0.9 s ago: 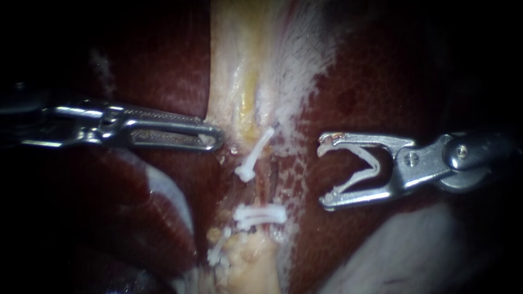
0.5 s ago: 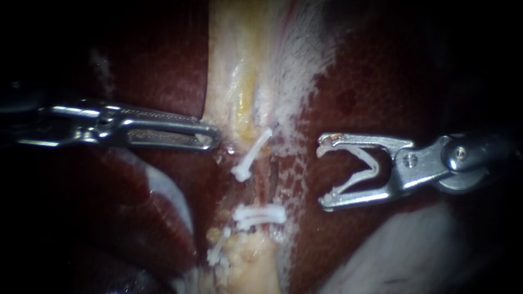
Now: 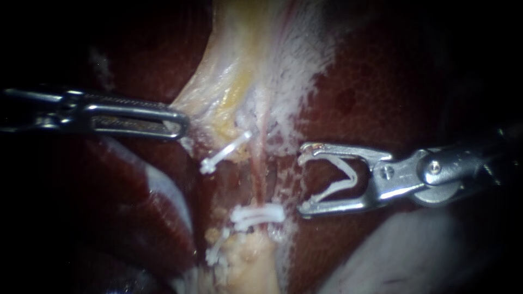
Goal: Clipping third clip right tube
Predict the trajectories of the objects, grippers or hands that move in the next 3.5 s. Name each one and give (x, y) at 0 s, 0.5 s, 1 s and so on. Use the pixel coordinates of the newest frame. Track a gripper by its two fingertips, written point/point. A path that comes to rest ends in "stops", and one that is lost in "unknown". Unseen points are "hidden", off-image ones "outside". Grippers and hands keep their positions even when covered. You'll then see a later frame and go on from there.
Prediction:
white surgical clip: (332, 177) (311, 183) (282, 187) (262, 192) (253, 202) stops
pale yellowish gallbladder: (230, 78) (219, 80) stops
left gripper: (188, 127)/(186, 119) (160, 128)/(158, 120) (152, 135)/(150, 127) (155, 135)/(152, 127) stops
right gripper: (301, 149)/(300, 212) (283, 157)/(277, 215) (250, 162)/(251, 219) (233, 167)/(230, 221) (225, 179)/(221, 229) (222, 189)/(219, 227) (222, 197)/(220, 217) (221, 202)/(221, 211)

